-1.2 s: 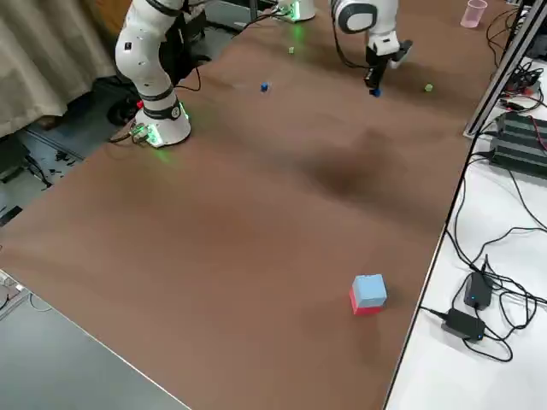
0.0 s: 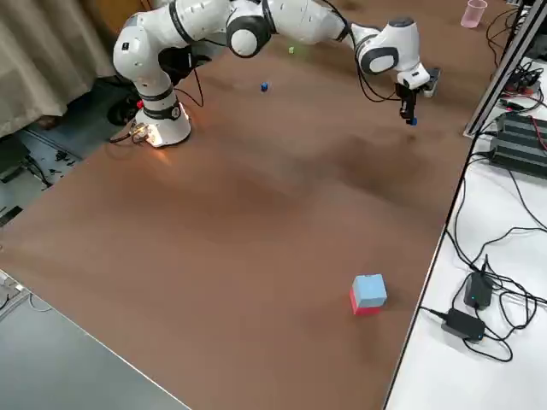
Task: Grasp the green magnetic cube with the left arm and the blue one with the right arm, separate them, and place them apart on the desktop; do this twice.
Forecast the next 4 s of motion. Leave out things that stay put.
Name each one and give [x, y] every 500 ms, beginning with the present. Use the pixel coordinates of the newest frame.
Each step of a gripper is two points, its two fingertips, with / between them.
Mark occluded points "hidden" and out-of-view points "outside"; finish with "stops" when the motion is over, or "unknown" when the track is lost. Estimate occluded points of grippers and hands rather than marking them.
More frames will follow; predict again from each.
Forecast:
black robot gripper: [409, 123]/[411, 118] [412, 124]/[417, 114] [407, 101]/[414, 87] [400, 72]/[409, 55] [363, 58]/[377, 40] [320, 48]/[337, 30] [315, 52]/[332, 33] [310, 56]/[326, 36] [306, 59]/[322, 38]

